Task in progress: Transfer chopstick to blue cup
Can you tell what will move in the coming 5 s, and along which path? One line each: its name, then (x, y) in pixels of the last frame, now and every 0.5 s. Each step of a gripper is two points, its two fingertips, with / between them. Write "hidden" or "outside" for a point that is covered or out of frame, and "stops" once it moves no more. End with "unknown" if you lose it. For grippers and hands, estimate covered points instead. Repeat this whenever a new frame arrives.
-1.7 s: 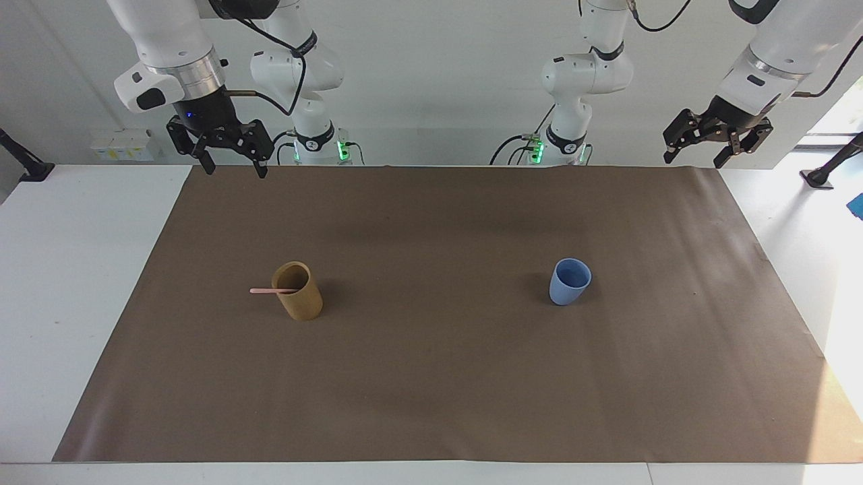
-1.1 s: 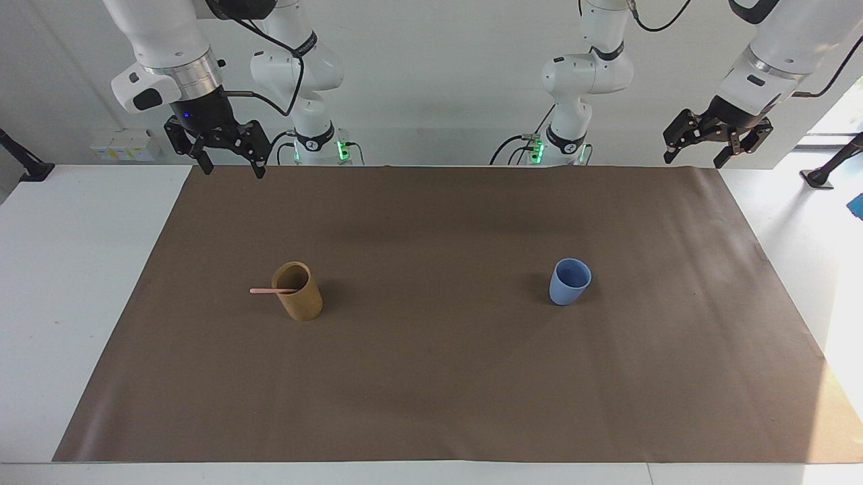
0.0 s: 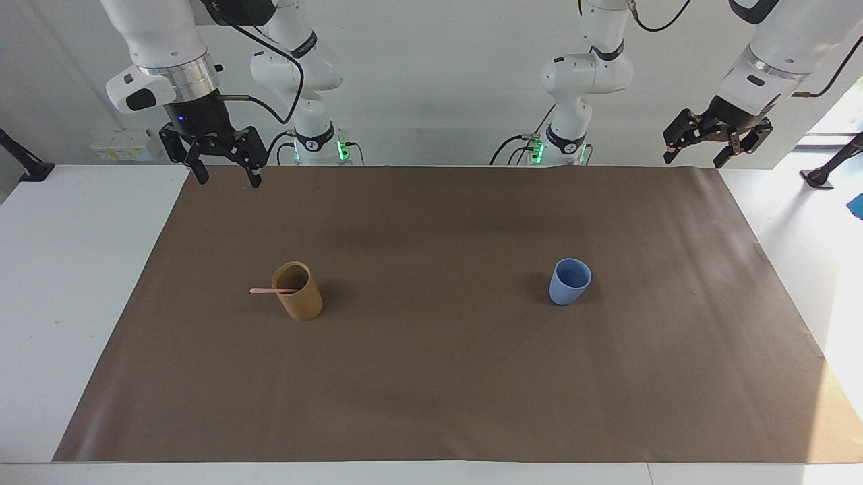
pink chopstick: (275, 291) (275, 291) (275, 291) (275, 291) (275, 291) (275, 291) (277, 285) (271, 262) (262, 244) stops
blue cup: (569, 282) (569, 282) (569, 282) (569, 282) (569, 282) (569, 282) (569, 282) (569, 282) (569, 282) (569, 282) (539, 273)
robot's left gripper: (671, 159)/(718, 163) (671, 159)/(718, 163) (671, 159)/(718, 163) (671, 159)/(718, 163) (671, 159)/(718, 163) (669, 160)/(715, 162) (596, 226)/(636, 227) (576, 265)/(614, 266) (574, 279)/(612, 279) (578, 282)/(598, 282) (562, 271)/(564, 271)
robot's right gripper: (206, 181)/(255, 185) (206, 186)/(255, 189) (206, 203)/(255, 206) (220, 249)/(266, 252) (240, 288)/(283, 290) (256, 297)/(277, 297) (263, 294)/(267, 294) (251, 257)/(255, 257) (241, 247)/(246, 247) stops

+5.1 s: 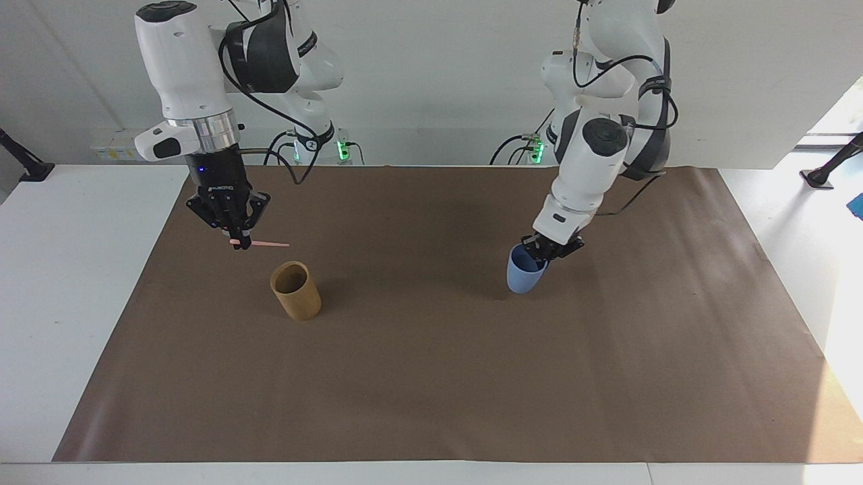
pink chopstick: (260, 244) (246, 244) (249, 244) (254, 243) (270, 241) (356, 243) (421, 245) (442, 250) (448, 264) (453, 280) (454, 283)
blue cup: (526, 269) (478, 268) (463, 271) (460, 274) stops
robot's left gripper: (541, 267)/(543, 267) (493, 265)/(494, 265) (473, 269)/(475, 269) (474, 272)/(476, 272) (465, 273)/(488, 271) (502, 258)/(541, 253) (597, 213)/(641, 215) (645, 165)/(692, 171) (645, 164)/(693, 170) (647, 159)/(694, 165) (651, 145)/(700, 152)
robot's right gripper: (240, 247)/(245, 247) (225, 247)/(229, 248) (226, 247)/(230, 248) (235, 247)/(240, 247) (243, 246)/(248, 246) (344, 245)/(349, 245) (417, 245)/(422, 244) (439, 249)/(444, 248) (447, 270)/(452, 269) (442, 273)/(460, 269) (381, 265)/(425, 261)

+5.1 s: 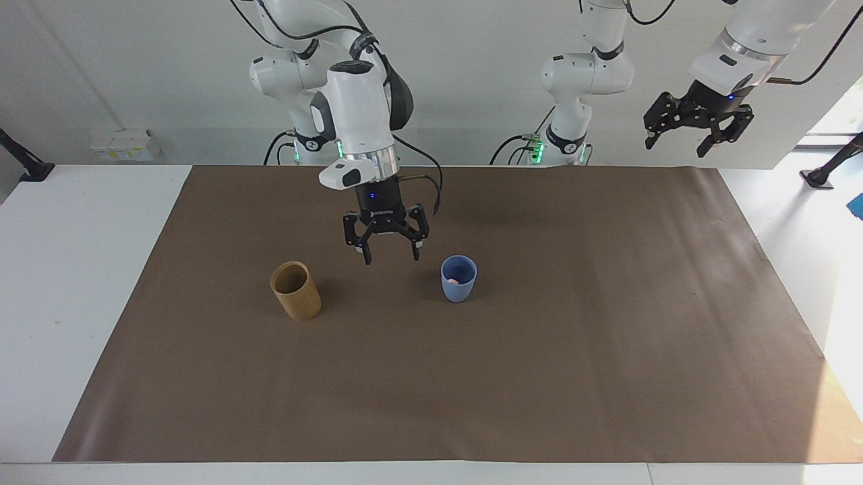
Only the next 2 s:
robot's right gripper: (368, 262)/(412, 258) (287, 216)/(332, 220) (229, 175)/(276, 180) (223, 178)/(271, 182) (218, 180)/(267, 184)

